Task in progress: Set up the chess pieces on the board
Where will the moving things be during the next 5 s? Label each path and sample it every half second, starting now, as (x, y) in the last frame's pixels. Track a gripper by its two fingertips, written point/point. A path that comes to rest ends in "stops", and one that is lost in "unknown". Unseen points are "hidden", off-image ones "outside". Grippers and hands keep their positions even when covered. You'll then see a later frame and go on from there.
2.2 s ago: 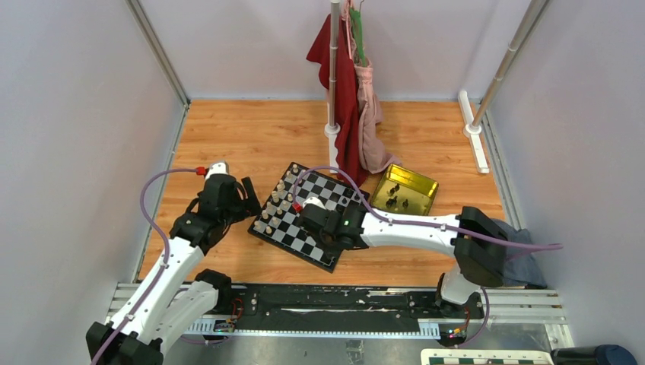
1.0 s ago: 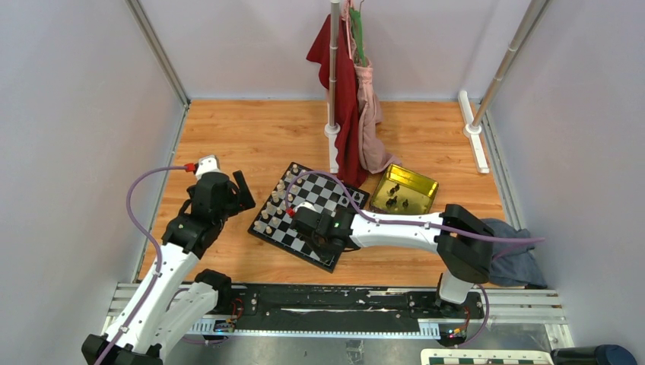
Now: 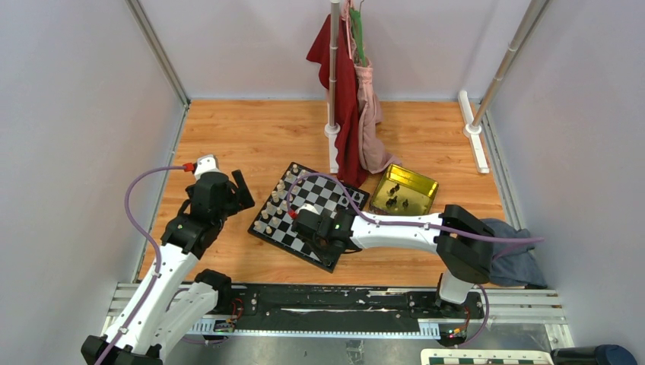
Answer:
robot's right gripper: (324, 259)/(329, 254) (317, 241)/(326, 233) (377, 188)/(391, 186) (392, 184)/(405, 185) (395, 184)/(405, 185) (396, 184)/(404, 185) (396, 186)/(402, 186) (398, 184)/(399, 185) (400, 181)/(401, 181) (398, 179)/(399, 179) (355, 204)/(355, 203)

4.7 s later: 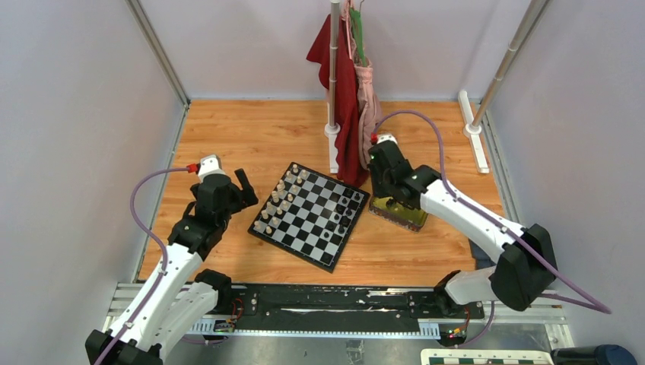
robot's right gripper: (376, 188)/(377, 188) (335, 222)/(336, 221) (312, 247)/(313, 247) (310, 255)/(311, 254) (312, 253)/(313, 252) (314, 251)/(315, 250) (316, 251)/(316, 250) (314, 253)/(319, 248) (311, 227)/(317, 221) (378, 187)/(388, 185) (391, 187)/(401, 187)

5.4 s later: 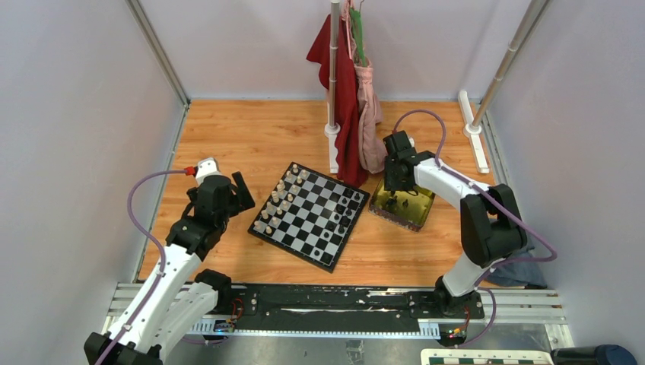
robot's right gripper: (390, 188)/(400, 189) (390, 189)/(398, 189) (393, 189)/(395, 189) (395, 189)/(395, 189) (393, 184)/(393, 184) (348, 210)/(349, 210) (324, 235)/(325, 234) (320, 241)/(321, 240) stops

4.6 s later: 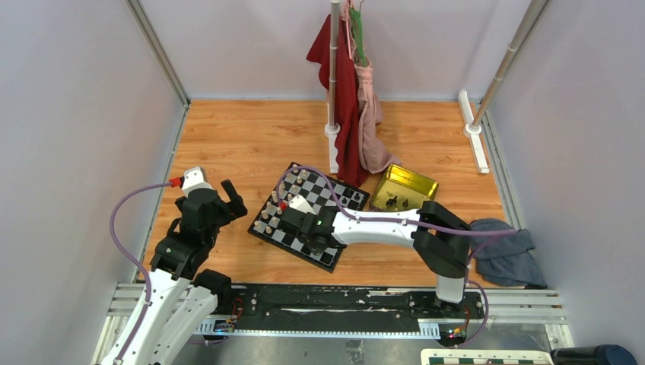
robot's right gripper: (320, 244)/(321, 243) (321, 242)/(322, 242) (319, 244)/(324, 240) (313, 228)/(318, 224) (377, 187)/(389, 186) (388, 194)/(399, 193) (386, 195)/(395, 195) (385, 196)/(393, 196) stops

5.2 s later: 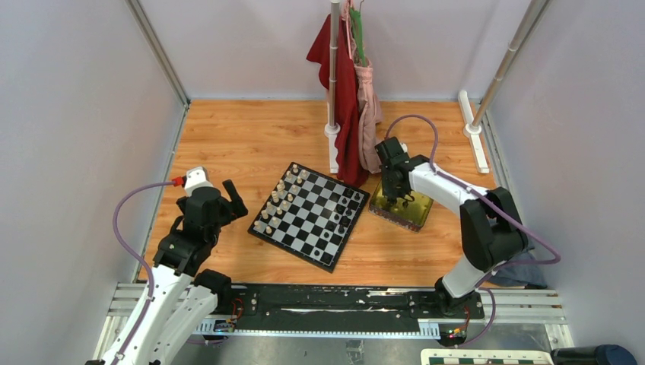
robot's right gripper: (390, 196)/(392, 196) (393, 190)/(395, 190) (380, 199)/(382, 199) (361, 224)/(363, 223) (347, 236)/(348, 235) (333, 237)/(335, 236) stops

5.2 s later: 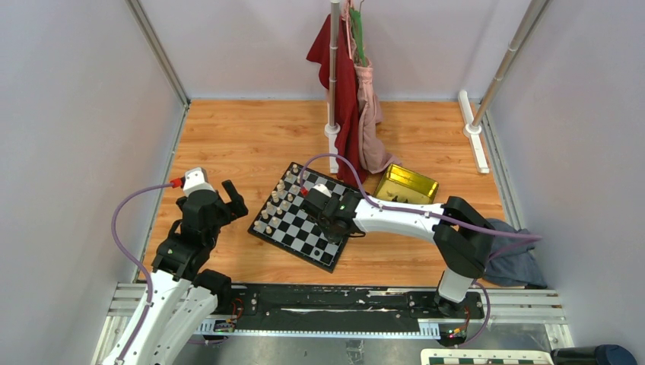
robot's right gripper: (334, 237)/(336, 236) (333, 237)/(337, 235) (335, 237)/(339, 234) (333, 222)/(338, 220) (374, 194)/(386, 192) (390, 195)/(403, 195) (390, 196)/(402, 196) (391, 194)/(400, 195) (392, 197)/(399, 197) (395, 198)/(396, 198) (400, 196)/(400, 196)

